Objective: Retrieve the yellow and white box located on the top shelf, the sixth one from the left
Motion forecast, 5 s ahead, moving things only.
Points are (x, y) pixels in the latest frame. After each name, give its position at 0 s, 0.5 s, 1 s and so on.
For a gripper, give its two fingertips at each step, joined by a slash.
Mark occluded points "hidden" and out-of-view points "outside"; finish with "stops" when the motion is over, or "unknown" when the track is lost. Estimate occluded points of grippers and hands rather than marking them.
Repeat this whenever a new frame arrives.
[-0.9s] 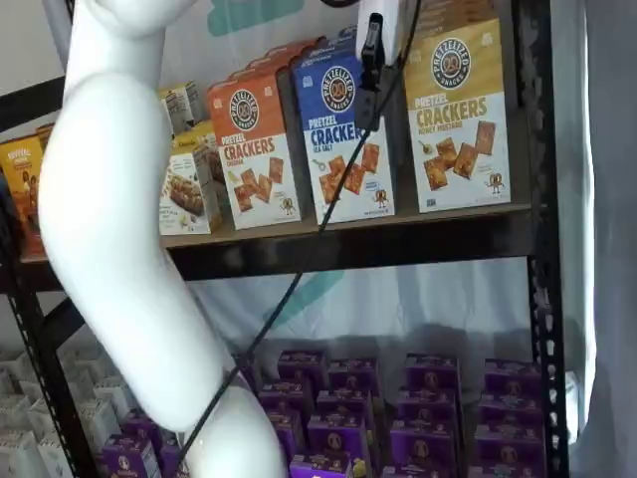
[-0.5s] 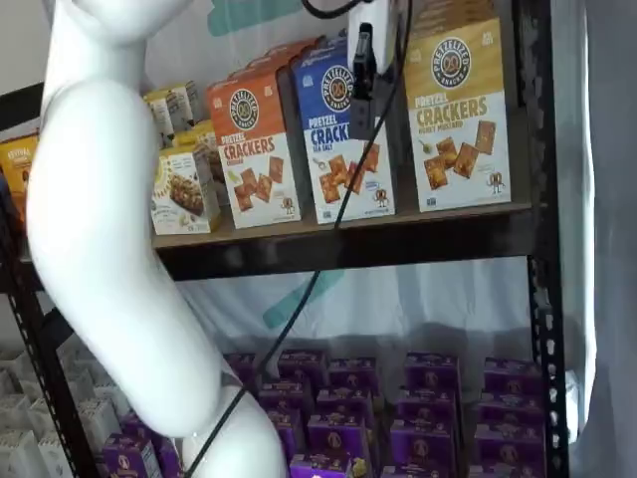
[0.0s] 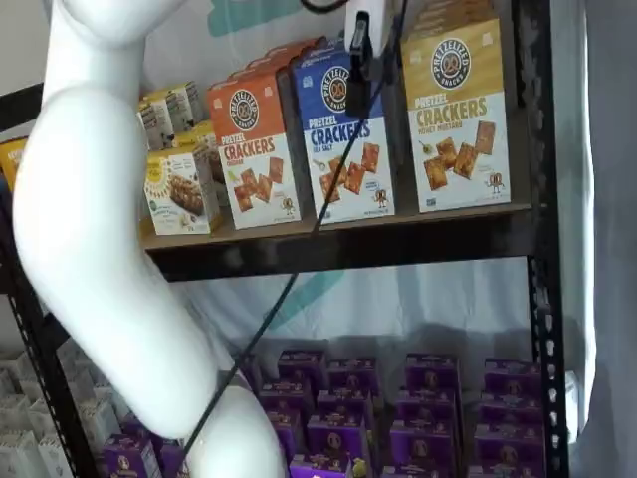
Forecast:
gripper: (357, 113)/(371, 79) (364, 81)/(379, 39) (386, 59)/(399, 13) (396, 59)/(407, 14) (404, 53)/(413, 9) (413, 58)/(421, 15) (419, 60)/(424, 20) (425, 61)/(429, 26) (425, 66)/(429, 33) (425, 74)/(428, 42) (426, 78)/(428, 46)

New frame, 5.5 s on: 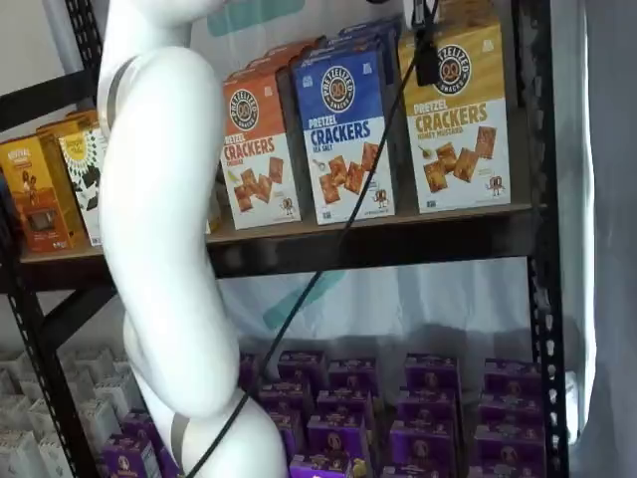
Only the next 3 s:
yellow and white pretzel cracker box: (457, 122) (453, 119) (449, 116) (442, 118) (428, 135) (399, 161) (371, 181)
gripper: (428, 78)/(431, 51) (429, 76)/(431, 52) (422, 67)/(424, 42) (415, 68)/(419, 42) (397, 82)/(402, 57) (366, 107)/(374, 84) (331, 134)/(343, 112)

